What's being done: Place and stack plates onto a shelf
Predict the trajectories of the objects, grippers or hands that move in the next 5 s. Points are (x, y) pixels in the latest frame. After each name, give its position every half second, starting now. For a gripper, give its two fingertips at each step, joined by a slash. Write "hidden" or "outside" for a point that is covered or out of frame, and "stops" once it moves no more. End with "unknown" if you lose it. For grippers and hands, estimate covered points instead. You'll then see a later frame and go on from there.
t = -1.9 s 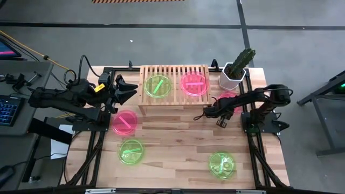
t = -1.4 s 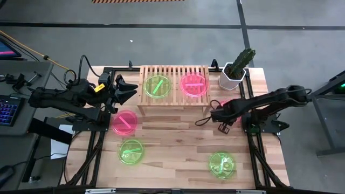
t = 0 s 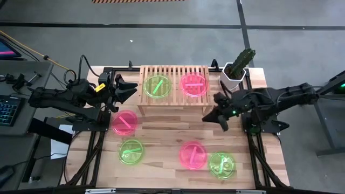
pink translucent plate: (193, 155) (193, 155) (193, 155) (193, 155) (188, 157) (185, 157) stops
robot's right gripper: (203, 121)/(203, 121) (207, 144)/(208, 143) (201, 149)/(205, 146) (199, 150)/(203, 147) (201, 148)/(201, 148) (193, 145)/(193, 145) (189, 150)/(191, 148) (188, 145)/(192, 141) (188, 147)/(191, 142) (189, 150)/(191, 144) (189, 151)/(190, 147)

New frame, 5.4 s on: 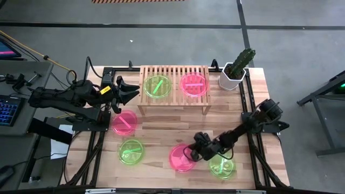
pink translucent plate: (183, 157) (181, 141) (179, 124) (183, 108) (190, 93) (194, 84) stops
robot's left gripper: (139, 87)/(139, 91) (139, 87)/(139, 92) (139, 87)/(139, 92) (139, 87)/(139, 92) (139, 87)/(139, 92) (139, 87)/(139, 92) (139, 87)/(139, 92) (139, 87)/(139, 91) (145, 94)/(144, 98) (145, 152)/(144, 157) (146, 156)/(147, 161)
robot's right gripper: (189, 149)/(189, 149) (181, 158)/(181, 158) (177, 134)/(177, 134) (212, 78)/(212, 78) (211, 79)/(211, 79) (209, 81)/(209, 81) (206, 79)/(211, 79) (203, 91)/(203, 88) (200, 98)/(201, 94) (200, 101)/(202, 96) (201, 102)/(202, 98)

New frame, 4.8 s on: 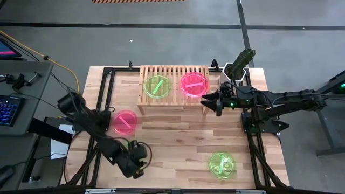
green translucent plate: (131, 151) (131, 151) (130, 149) (130, 148) (130, 147) (133, 147) (147, 135) (160, 101) (162, 85) (161, 84) (159, 84)
robot's left gripper: (145, 158)/(146, 163) (145, 154)/(147, 158) (140, 150)/(143, 154) (142, 150)/(146, 153) (141, 150)/(145, 153) (142, 153)/(142, 153) (144, 153)/(144, 153) (155, 99)/(155, 99) (159, 93)/(159, 93) stops

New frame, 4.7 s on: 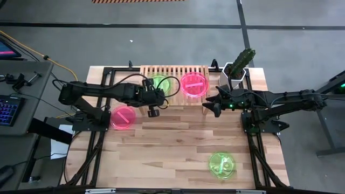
pink translucent plate: (122, 117) (122, 117) (122, 117) (122, 117) (122, 117) (122, 117) (122, 117) (122, 117) (122, 117) (123, 117) (130, 113)
robot's left gripper: (159, 96)/(159, 96) (159, 95)/(159, 95) (160, 94)/(161, 95) (159, 89)/(161, 93) (159, 89)/(161, 94) (152, 99)/(151, 103) (149, 100)/(148, 105) (135, 124)/(136, 129) (129, 123)/(132, 127) (129, 123)/(131, 127) (131, 127)/(131, 127)

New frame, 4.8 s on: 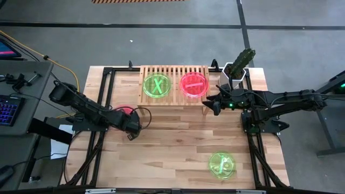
pink translucent plate: (123, 116) (141, 109) (159, 102) (177, 94) (187, 88) (194, 85) stops
robot's left gripper: (130, 125)/(131, 126) (136, 134)/(136, 134) (145, 140)/(145, 140) (172, 100)/(172, 100) (189, 93)/(189, 93) (189, 95)/(189, 95) (189, 92)/(190, 97) (185, 88)/(186, 94) (172, 95)/(172, 102) (147, 101)/(146, 106) (144, 98)/(142, 104)
robot's right gripper: (203, 102)/(206, 99) (203, 102)/(206, 99) (203, 102)/(206, 99) (212, 86)/(210, 82) (213, 86)/(212, 82) (211, 88)/(210, 84) (211, 88)/(210, 84) (210, 90)/(210, 85) (209, 92)/(209, 88) (214, 141)/(215, 138) (226, 158)/(233, 154)

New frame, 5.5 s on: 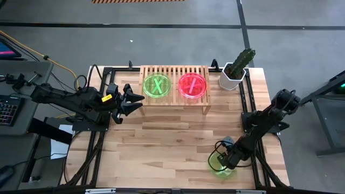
green translucent plate: (222, 165) (218, 167) (205, 172) (205, 172) (202, 175) (196, 174) (188, 171) (180, 168) (169, 133) (159, 87) (157, 85)
robot's left gripper: (144, 98)/(142, 104) (144, 96)/(142, 101) (144, 96)/(142, 101) (144, 96)/(142, 101) (144, 95)/(142, 101) (144, 94)/(142, 99) (144, 94)/(143, 99) (144, 94)/(143, 99) (142, 92)/(140, 98) (128, 85)/(125, 91) (129, 86)/(126, 92)
robot's right gripper: (226, 159)/(232, 155) (227, 158)/(227, 158) (210, 155)/(210, 155) (217, 166)/(220, 164) (203, 166)/(206, 162) (198, 159)/(199, 159) (195, 155)/(195, 155) (183, 152)/(183, 152) (173, 117)/(173, 117) (171, 76)/(171, 76) (168, 75)/(168, 75)

